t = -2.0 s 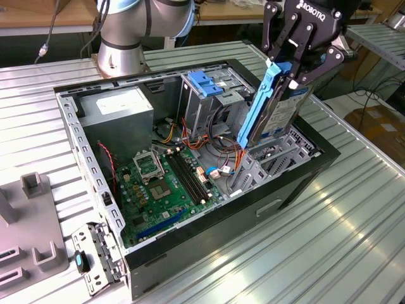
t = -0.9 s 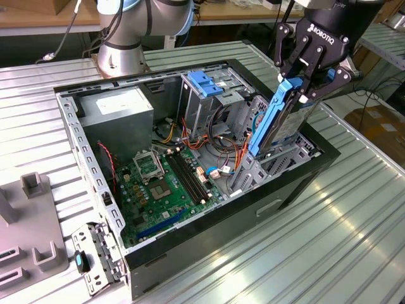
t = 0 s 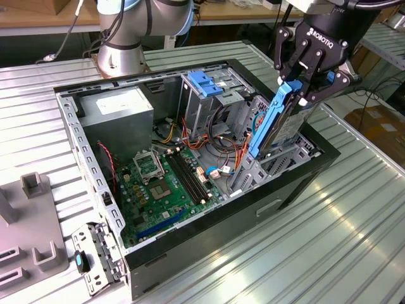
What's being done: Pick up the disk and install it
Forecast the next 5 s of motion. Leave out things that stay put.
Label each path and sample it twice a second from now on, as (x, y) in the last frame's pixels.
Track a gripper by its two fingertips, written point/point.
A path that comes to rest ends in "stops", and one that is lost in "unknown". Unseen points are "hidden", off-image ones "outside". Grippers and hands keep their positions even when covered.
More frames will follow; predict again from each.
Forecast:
hard disk in blue caddy: (288, 116) (288, 116) (287, 116) (287, 117) (287, 119) (287, 119) (275, 141) (260, 169) stops
gripper: (282, 100)/(293, 111) (282, 100)/(293, 111) (282, 101)/(293, 112) (280, 103)/(291, 114) (280, 104)/(291, 115) (280, 104)/(291, 115) (280, 104)/(291, 115) (278, 103)/(292, 116) (280, 107)/(289, 116) (283, 115)/(284, 116) (288, 118)/(288, 118)

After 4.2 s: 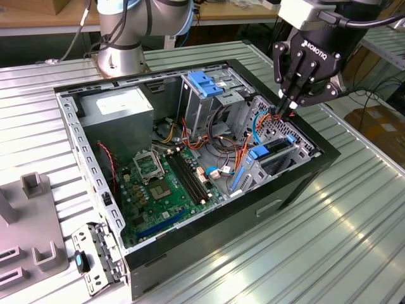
gripper: (281, 111)/(286, 115) (285, 117)/(285, 117) (289, 119)/(290, 119) (289, 122)/(289, 122) (289, 122)/(289, 122) (289, 122)/(289, 122) (289, 122)/(289, 122) (290, 122)/(290, 122) (294, 121)/(294, 121) (298, 113)/(298, 114) (299, 109)/(299, 109)

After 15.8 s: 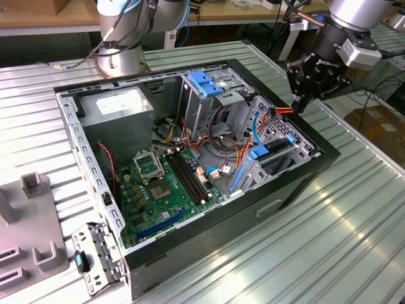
gripper: (295, 107)/(298, 107) (295, 107)/(298, 107) (294, 108)/(297, 108) (292, 108)/(295, 109) (292, 109)/(295, 109) (292, 109)/(295, 110) (290, 110)/(293, 111) (290, 110)/(293, 111) stops

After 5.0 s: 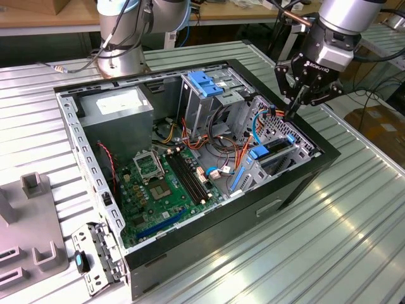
gripper: (287, 111)/(290, 112) (287, 111)/(290, 113) (287, 112)/(290, 114) (287, 113)/(290, 114) (284, 114)/(287, 116) (284, 114)/(287, 116) (283, 115)/(286, 117) (285, 117)/(287, 119) (285, 119)/(288, 121) (283, 120)/(286, 123) (282, 122)/(285, 124)

